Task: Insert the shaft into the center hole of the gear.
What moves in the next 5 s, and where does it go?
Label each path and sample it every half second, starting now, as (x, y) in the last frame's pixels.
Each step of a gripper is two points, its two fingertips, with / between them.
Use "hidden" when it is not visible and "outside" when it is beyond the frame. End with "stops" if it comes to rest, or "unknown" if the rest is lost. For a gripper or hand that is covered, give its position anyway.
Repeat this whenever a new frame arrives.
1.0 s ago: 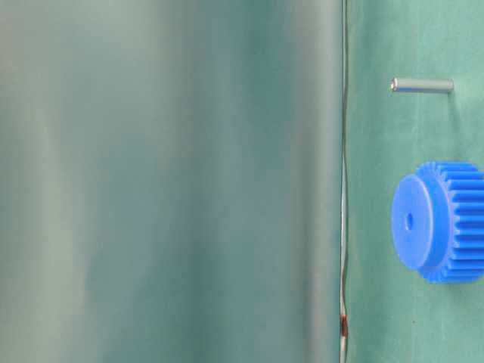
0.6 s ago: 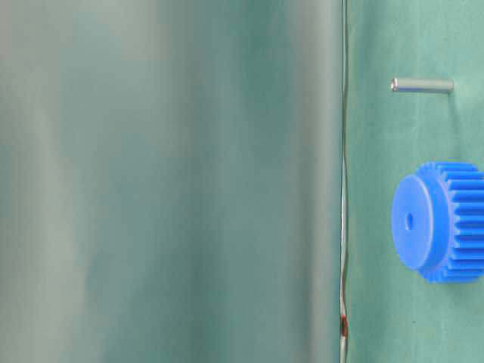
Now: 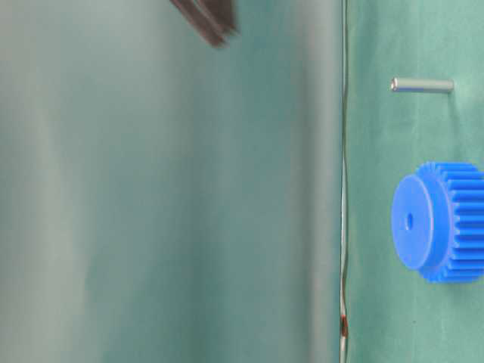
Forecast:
metal shaft: (422, 85) (422, 85) (422, 85) (422, 85) (366, 88) (334, 85) (331, 167) (347, 212) (378, 216) (382, 220) (389, 223)
black robot gripper: (233, 33)/(222, 45) (366, 92)/(339, 90) (410, 92)/(382, 88) (403, 91)/(391, 91) (341, 93)/(336, 94) (312, 90)/(306, 92) (309, 172)/(304, 173) (327, 218)/(321, 219) (353, 222)/(348, 223) (361, 228)/(355, 228) (370, 232)/(364, 233)

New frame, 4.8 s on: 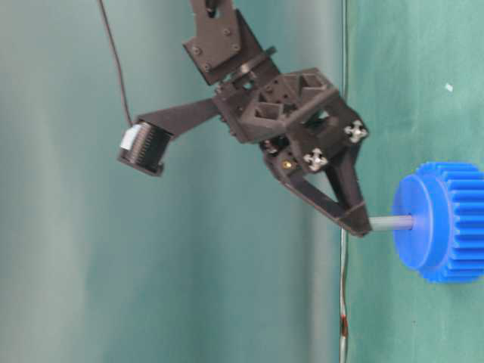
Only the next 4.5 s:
metal shaft: (386, 223) (397, 224) hidden hidden (427, 221) stops
black robot gripper: (366, 231)/(360, 232) (377, 233)/(371, 234) (409, 231)/(402, 232) (402, 232)/(395, 233) (312, 235)/(304, 232) (225, 141)/(218, 139) (176, 75)/(169, 76) (171, 57)/(164, 58) stops

